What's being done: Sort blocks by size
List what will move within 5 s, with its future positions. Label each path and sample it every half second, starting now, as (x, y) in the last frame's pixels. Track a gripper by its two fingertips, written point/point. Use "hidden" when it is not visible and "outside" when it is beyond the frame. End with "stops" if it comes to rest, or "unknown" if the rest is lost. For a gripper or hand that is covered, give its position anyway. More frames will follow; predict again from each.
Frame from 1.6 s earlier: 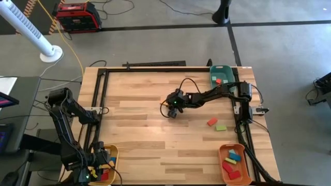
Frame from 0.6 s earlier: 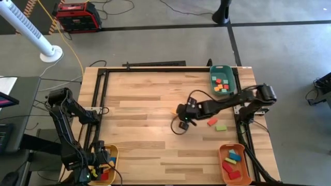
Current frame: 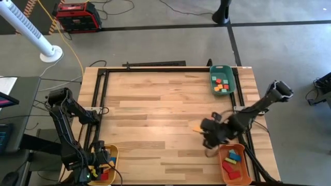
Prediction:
orange rectangular block: (199, 130) (217, 143) (235, 157) (234, 169) (236, 176) stops
robot's right gripper: (200, 133)/(202, 127) (222, 156)/(224, 150) (241, 164)/(243, 158) (236, 167)/(239, 160) (226, 160)/(228, 152) (218, 134)/(221, 125) (222, 129)/(223, 120) (221, 130)/(222, 122) (220, 132)/(221, 125) (219, 131)/(221, 126) (218, 134)/(219, 129)

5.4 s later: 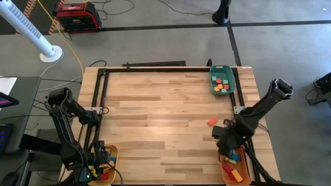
green rectangular block: hidden (232, 153) (230, 159) (228, 164) stops
robot's right gripper: (219, 143)/(220, 137) (231, 157)/(233, 151) (231, 164)/(233, 158) (231, 164)/(234, 156) (227, 156)/(229, 148) (217, 143)/(219, 135) (212, 132)/(212, 124) (216, 127)/(215, 119) (215, 123)/(214, 116) (210, 124)/(210, 117) (206, 125)/(207, 118)

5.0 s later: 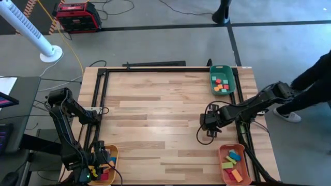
robot's right gripper: (206, 125)/(207, 118) (206, 127)/(207, 120) (206, 128)/(207, 121) (205, 129)/(206, 122) (205, 130)/(205, 123) (207, 129)/(208, 122) (210, 129)/(211, 122) (210, 127)/(212, 120) (207, 126)/(209, 119) (204, 126)/(207, 119) (200, 127)/(202, 121)

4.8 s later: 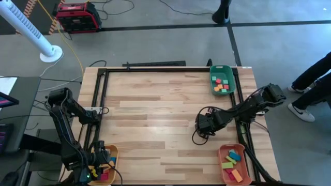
robot's right gripper: (202, 126)/(205, 120) (195, 130)/(198, 123) (191, 133)/(192, 126) (198, 130)/(199, 123) (206, 125)/(204, 118) (203, 122)/(200, 115) (203, 124)/(200, 117) (203, 125)/(200, 119) (198, 129)/(197, 124) (203, 141)/(203, 135) (223, 155)/(224, 150)

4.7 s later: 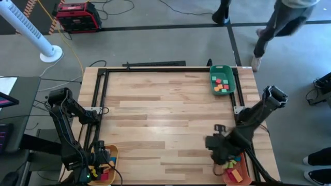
robot's left gripper: (109, 156)/(108, 167) (109, 156)/(108, 167) (109, 156)/(108, 167) (109, 156)/(108, 167) (109, 156)/(108, 167) (113, 157)/(111, 169) (123, 152)/(124, 163) (140, 145)/(140, 156) (145, 120)/(147, 130) (132, 107)/(136, 118) (129, 106)/(131, 116)
robot's right gripper: (211, 147)/(211, 141) (229, 161)/(230, 155) (230, 162)/(233, 156) (226, 161)/(229, 153) (210, 150)/(212, 142) (200, 146)/(201, 138) (196, 144)/(198, 136) (195, 142)/(195, 133) (207, 136)/(207, 126) (218, 126)/(219, 118) (217, 118)/(218, 112)

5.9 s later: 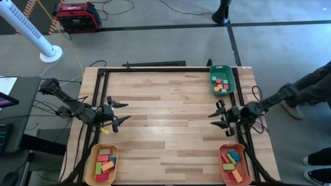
robot's right gripper: (211, 123)/(209, 116) (207, 112)/(206, 105) (209, 104)/(209, 98) stops

